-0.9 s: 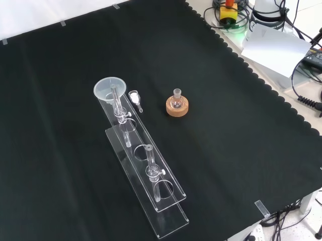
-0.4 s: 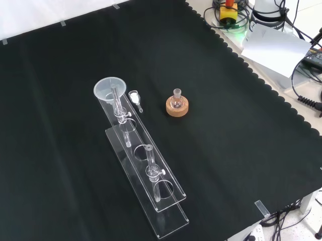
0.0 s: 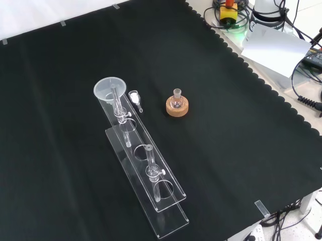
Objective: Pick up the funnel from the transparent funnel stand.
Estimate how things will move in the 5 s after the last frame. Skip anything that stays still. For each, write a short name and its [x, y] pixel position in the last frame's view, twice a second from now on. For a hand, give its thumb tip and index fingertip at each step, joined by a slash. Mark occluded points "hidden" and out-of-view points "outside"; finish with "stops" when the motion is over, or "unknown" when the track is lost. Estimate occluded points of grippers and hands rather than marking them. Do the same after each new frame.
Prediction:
white five-fingered robot hand: outside outside outside outside [123, 56]/[87, 57] [129, 68]/[87, 67] [136, 81]/[87, 82] [141, 84]/[87, 90] [143, 85]/[90, 93] [140, 87]/[87, 94] [137, 90]/[85, 96]

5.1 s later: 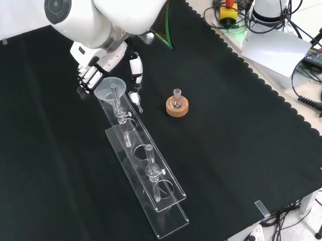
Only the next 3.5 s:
translucent plastic funnel: [110, 91] [110, 91] [110, 91] [110, 91] [110, 91] [109, 90] [106, 73] [108, 49]
white five-fingered robot hand: [136, 91]/[84, 97] [135, 92]/[84, 99] [133, 93]/[83, 100] [131, 93]/[82, 101] [130, 93]/[84, 101] [130, 91]/[87, 98] [127, 77]/[81, 79] [128, 55]/[82, 53]

